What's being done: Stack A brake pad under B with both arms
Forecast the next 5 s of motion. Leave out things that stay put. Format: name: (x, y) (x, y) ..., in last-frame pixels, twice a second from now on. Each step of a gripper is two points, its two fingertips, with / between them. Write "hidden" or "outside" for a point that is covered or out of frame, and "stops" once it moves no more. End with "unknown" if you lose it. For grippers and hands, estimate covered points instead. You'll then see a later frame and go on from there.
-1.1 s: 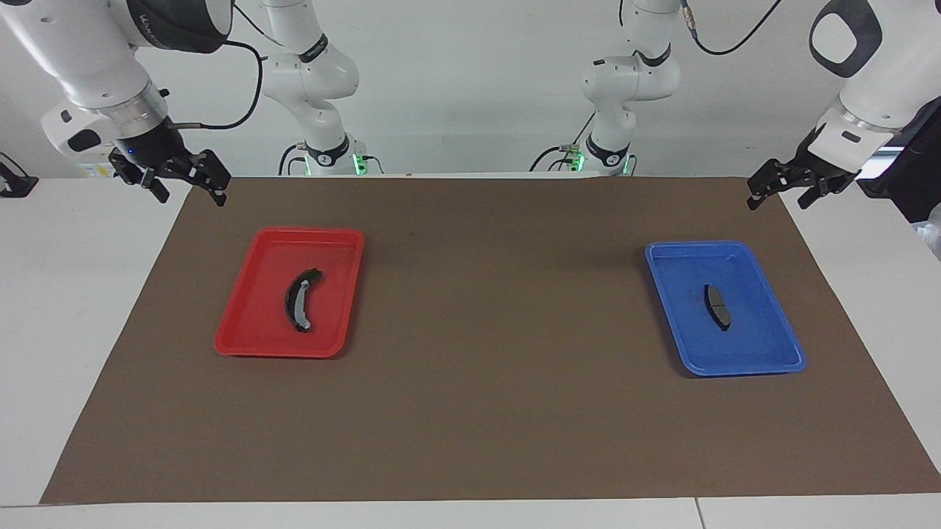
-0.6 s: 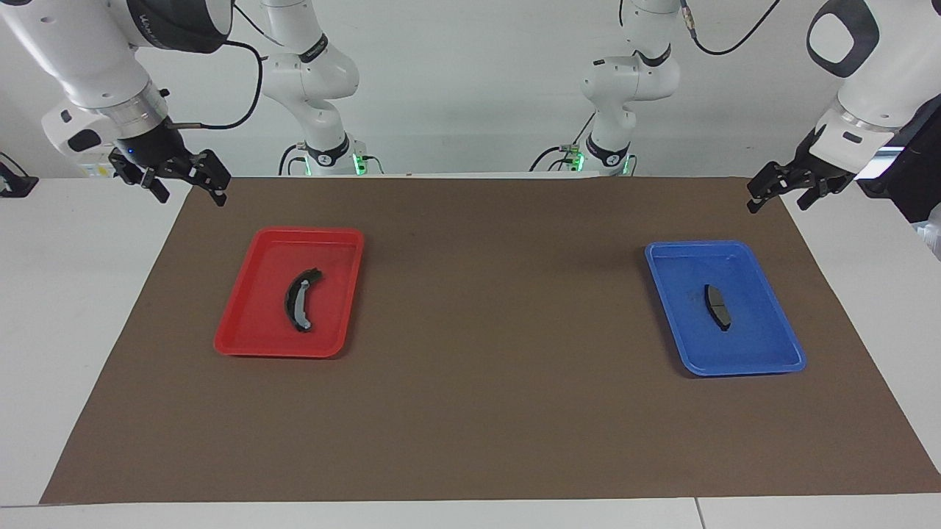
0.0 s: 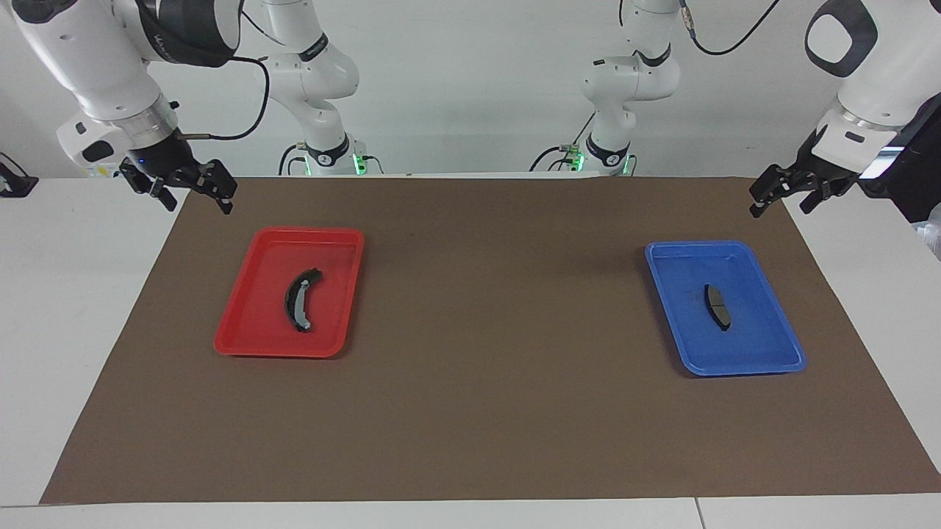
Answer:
curved black and grey brake shoe: (303, 300) (303, 300) (303, 300) (303, 300) (303, 300) (296, 293) (275, 273) (265, 258) (266, 257) (267, 258) (326, 269)
small dark brake pad: (716, 306) (716, 306) (716, 306) (716, 306) (716, 306) (718, 303) (723, 297) (617, 293) (532, 301) (519, 315) (516, 316)
robot's left gripper: (761, 212)/(808, 208) (748, 250)/(794, 248) (719, 289)/(762, 290) (712, 298)/(751, 299) (706, 304)/(743, 305) (710, 308)/(731, 308) (720, 296)/(737, 296) (607, 292)/(624, 290) (521, 302)/(538, 300) (503, 317)/(528, 314) (507, 316)/(546, 311)
robot's right gripper: (174, 208)/(226, 211) (227, 252)/(272, 253) (276, 301)/(316, 302) (278, 301)/(315, 301) (279, 299)/(309, 298) (286, 299)/(304, 299) (264, 271)/(284, 270) (253, 248)/(274, 247) (255, 250)/(276, 249) (255, 250)/(276, 249) (272, 254)/(293, 252)

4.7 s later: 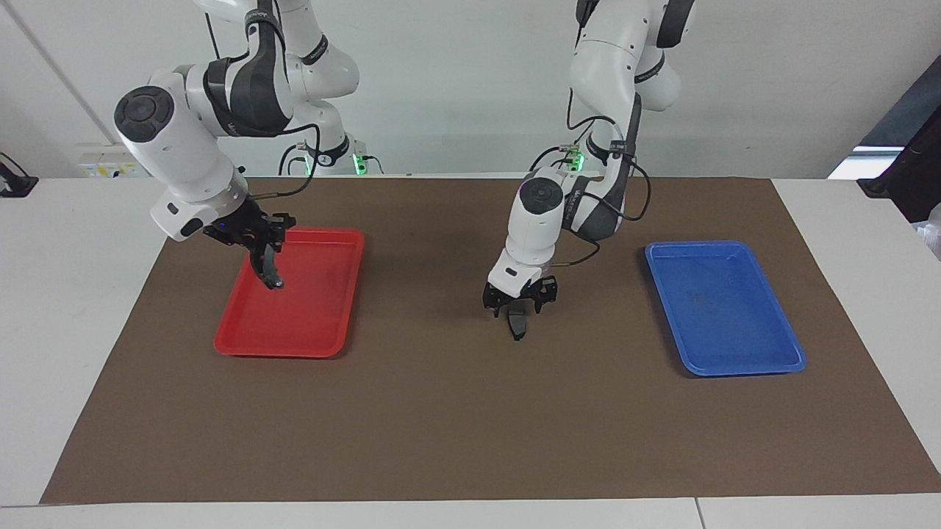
curved black and grey brake shoe: (268, 259) (373, 277) (470, 295) (512, 307) stops
robot's left gripper: (498, 316)/(534, 312) (558, 308)/(599, 303) (676, 276)/(718, 273) (735, 234)/(778, 230) (757, 199)/(802, 195) (755, 187)/(803, 184) (726, 183)/(775, 181) (737, 181)/(785, 178) stops
robot's right gripper: (256, 250)/(277, 249) (329, 258)/(349, 257) (461, 293)/(480, 294) (492, 305)/(509, 305) (494, 309)/(512, 309) (500, 307)/(518, 307) (498, 306)/(516, 306) (500, 306)/(517, 306) (491, 300)/(528, 300) (377, 286)/(422, 293) (209, 223)/(261, 228)

